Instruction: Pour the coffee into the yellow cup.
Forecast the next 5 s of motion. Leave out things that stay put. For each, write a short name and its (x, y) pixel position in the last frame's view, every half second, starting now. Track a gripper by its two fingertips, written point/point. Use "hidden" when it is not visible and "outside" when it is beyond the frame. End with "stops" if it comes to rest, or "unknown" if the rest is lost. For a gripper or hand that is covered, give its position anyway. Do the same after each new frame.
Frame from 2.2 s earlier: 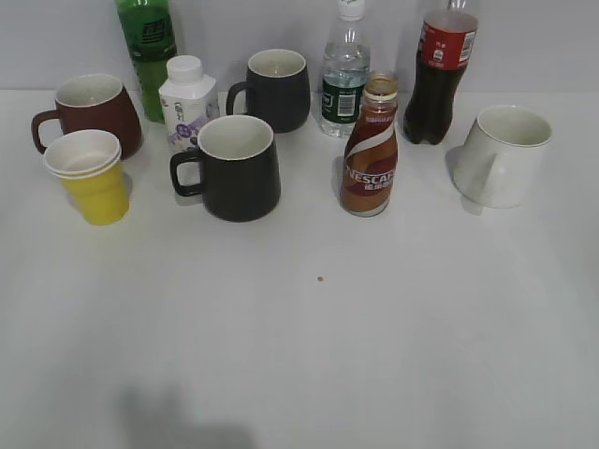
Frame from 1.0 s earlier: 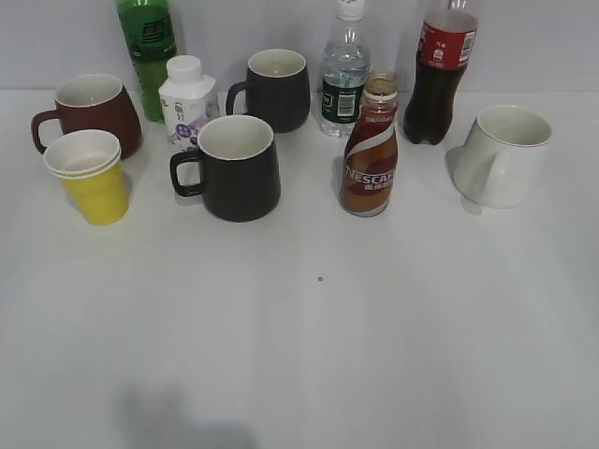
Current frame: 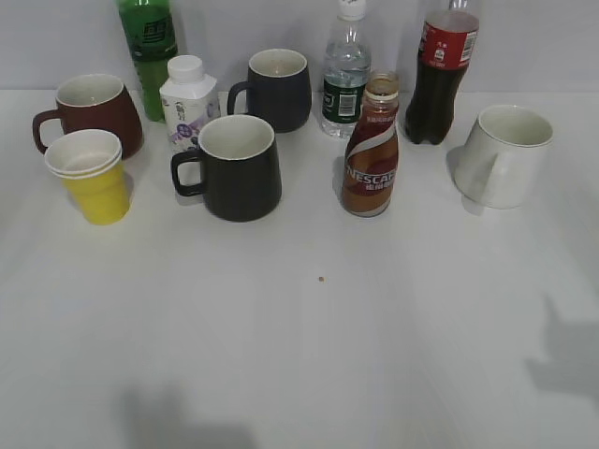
yellow paper cup: (91, 176) (91, 176) (91, 176) (92, 175) (93, 175) (94, 173) (92, 173) (104, 186) (155, 218) (203, 228) (248, 224)
brown Nescafe coffee bottle: (371, 147) (371, 147) (371, 147) (371, 147) (371, 147) (371, 147) (371, 147) (371, 146) (373, 143) (375, 141) (369, 124)
robot's left gripper: outside outside outside/(38, 156) (11, 206)/(66, 215) (62, 196)/(114, 207) (89, 185)/(138, 194) (93, 172)/(136, 178) (94, 192)/(128, 199) (162, 219)/(188, 237) (231, 230)/(253, 257) (263, 211)/(285, 238)
robot's right gripper: outside outside outside (570, 131)/outside (529, 128)/(577, 123) (462, 145)/(503, 138) (404, 174)/(443, 160) (378, 175)/(421, 154) (346, 158)/(384, 136) (341, 165)/(371, 149) (336, 147)/(365, 120)

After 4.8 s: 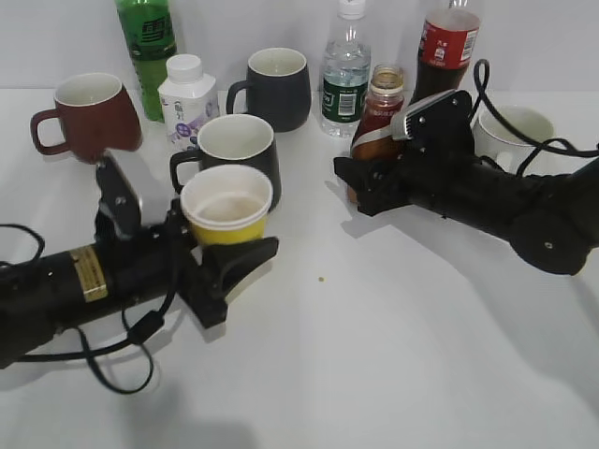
yellow paper cup: (227, 223) (270, 225) (296, 226) (305, 227) (305, 232) (307, 236) (308, 237) (309, 237) (309, 237) (309, 237) (287, 231)
brown Nescafe coffee bottle: (376, 140) (361, 109) (367, 128) (369, 133) (370, 129) (368, 125) (367, 123) (366, 121) (366, 120) (366, 120) (364, 113)
robot's left gripper: (249, 219)/(271, 245) (285, 223)/(307, 251) (316, 225)/(338, 255) (317, 226)/(338, 256) (317, 229)/(338, 259) (317, 234)/(338, 264) (320, 238)/(340, 270) stops
robot's right gripper: (341, 165)/(371, 147) (334, 141)/(357, 103) (345, 161)/(355, 115) (351, 155)/(353, 108) (351, 149)/(350, 102) (353, 140)/(350, 94) (355, 132)/(351, 87) (355, 129)/(350, 84) stops

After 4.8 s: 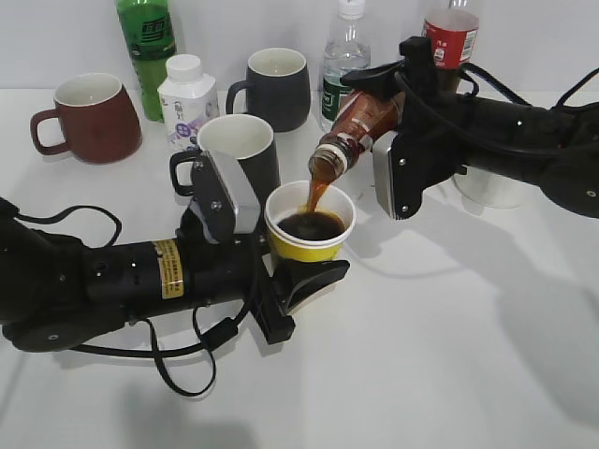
yellow paper cup: (309, 237) (264, 224) (220, 212) (166, 201) (113, 182) (106, 176) (113, 177) stops
brown Nescafe coffee bottle: (366, 120) (361, 105) (356, 90) (370, 73) (384, 75) (379, 80) (374, 82) (360, 113) (354, 122) stops
robot's left gripper: (322, 236)/(342, 267) (322, 231)/(342, 262) (277, 211)/(302, 236) (186, 200)/(213, 221) (133, 182)/(164, 196) (117, 181)/(151, 189) (121, 182)/(156, 189) (96, 198)/(145, 207) (69, 211)/(122, 220) (44, 203)/(100, 212) (30, 224)/(84, 222)
robot's right gripper: (354, 125)/(349, 81) (351, 127)/(351, 79) (323, 135)/(338, 88) (338, 103)/(372, 76) (351, 106)/(388, 88) (346, 112)/(381, 96) (342, 110)/(377, 94) (333, 139)/(365, 122) (321, 147)/(354, 128) (334, 168)/(374, 149) (363, 202)/(404, 183)

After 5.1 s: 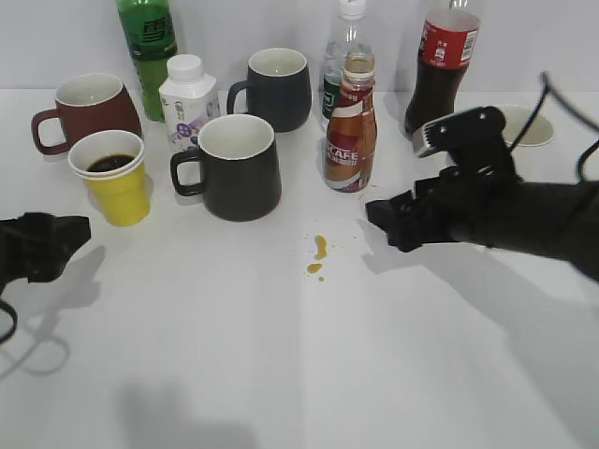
robot's left gripper: (28, 232)/(81, 227) outside/(28, 306) outside stops
robot's right gripper: (372, 210)/(413, 192) (462, 164)/(518, 154) outside outside stops

